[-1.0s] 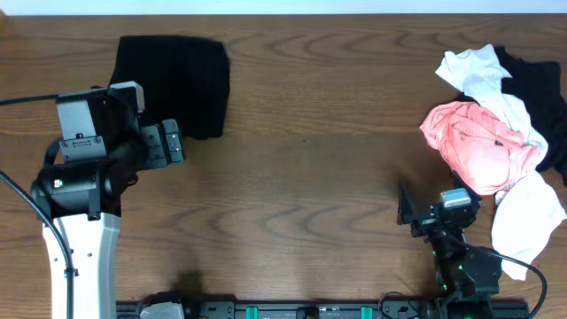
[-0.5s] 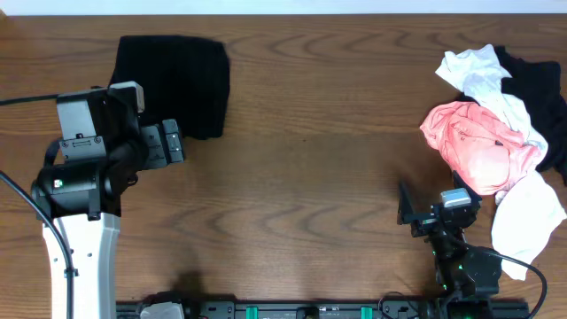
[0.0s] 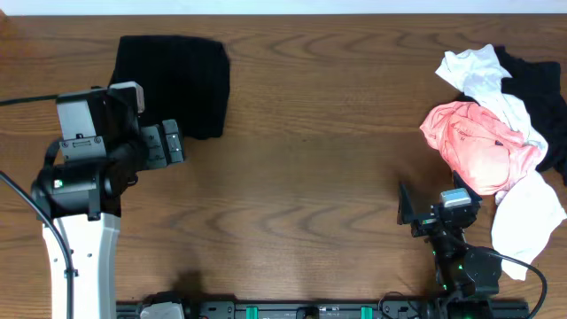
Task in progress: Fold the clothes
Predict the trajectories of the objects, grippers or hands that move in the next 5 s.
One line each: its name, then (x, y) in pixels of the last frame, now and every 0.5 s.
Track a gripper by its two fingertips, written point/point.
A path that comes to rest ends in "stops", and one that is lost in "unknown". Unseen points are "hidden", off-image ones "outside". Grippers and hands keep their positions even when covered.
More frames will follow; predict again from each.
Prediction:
robot's left gripper: (129, 142)/(178, 134) (121, 135)/(177, 134) (151, 158)/(204, 166) (160, 167)/(209, 174) (162, 178)/(208, 181) stops

